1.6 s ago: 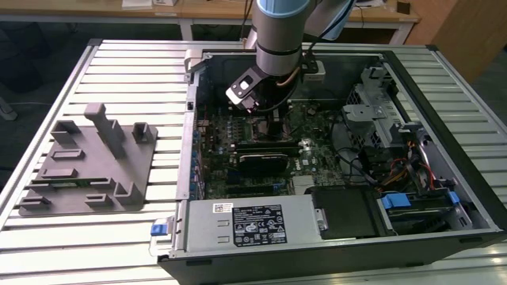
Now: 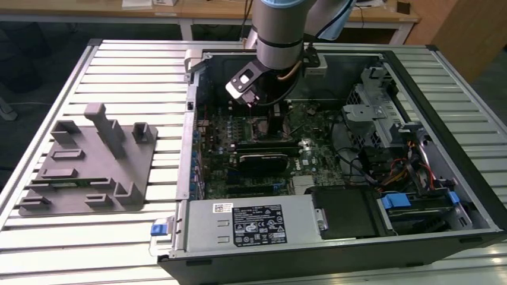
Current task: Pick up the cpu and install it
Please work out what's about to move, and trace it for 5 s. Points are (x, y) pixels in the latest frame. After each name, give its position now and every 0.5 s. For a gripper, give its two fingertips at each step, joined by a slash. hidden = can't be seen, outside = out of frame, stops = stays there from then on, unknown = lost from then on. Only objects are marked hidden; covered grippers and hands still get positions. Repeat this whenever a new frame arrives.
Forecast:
gripper: (271, 134)/(269, 117) (271, 133)/(269, 116) (271, 133)/(270, 116) (271, 130)/(270, 121) (270, 127)/(270, 124) stops

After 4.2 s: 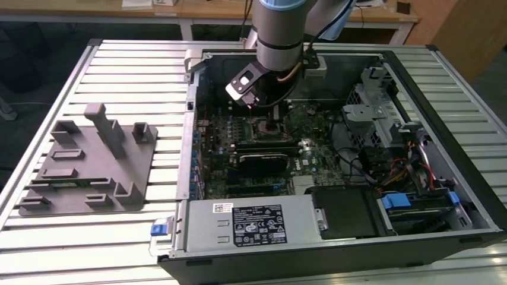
gripper: (270, 127)/(270, 127) (270, 128)/(270, 127) (270, 128)/(270, 128) (270, 128)/(270, 128) (270, 128)/(270, 128) (270, 128)/(270, 128) (270, 126)/(270, 126) (271, 122)/(271, 122) (271, 117)/(271, 117) (272, 113)/(272, 113) (272, 112)/(272, 111)

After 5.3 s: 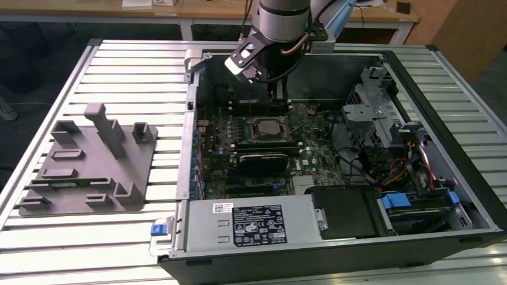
gripper: (272, 111)/(272, 111) (272, 111)/(272, 111) (273, 110)/(273, 110) (273, 107)/(273, 107) (273, 103)/(273, 103) (275, 103)/(275, 103) (281, 103)/(281, 103) (288, 103)/(288, 103) (295, 103)/(295, 103) (301, 103)/(301, 103) (306, 103)/(306, 103)

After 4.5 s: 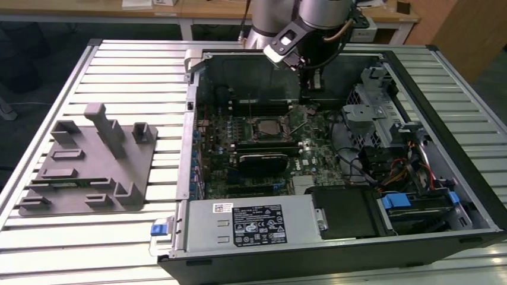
gripper: (301, 103)/(301, 103) (306, 103)/(306, 103) (311, 103)/(311, 103) (312, 106)/(312, 105) (313, 109)/(313, 108) (314, 111)/(314, 110) stops

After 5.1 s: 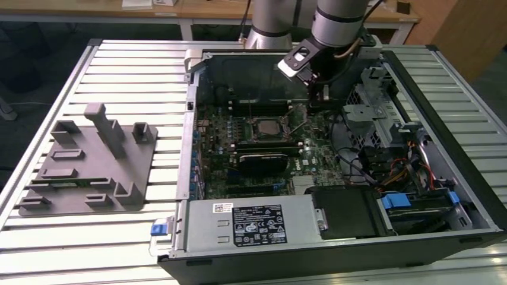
metal CPU socket cover: (297, 118) (295, 117) (292, 116) (288, 116) (283, 116) (277, 119) (269, 127) stops
gripper: (310, 112)/(310, 111) (307, 112)/(306, 111) (302, 111)/(302, 111) (296, 111)/(296, 111) (292, 111)/(292, 111) (289, 111)/(289, 111) (289, 111)/(289, 111) (288, 111)/(288, 111) (287, 112)/(287, 112) stops

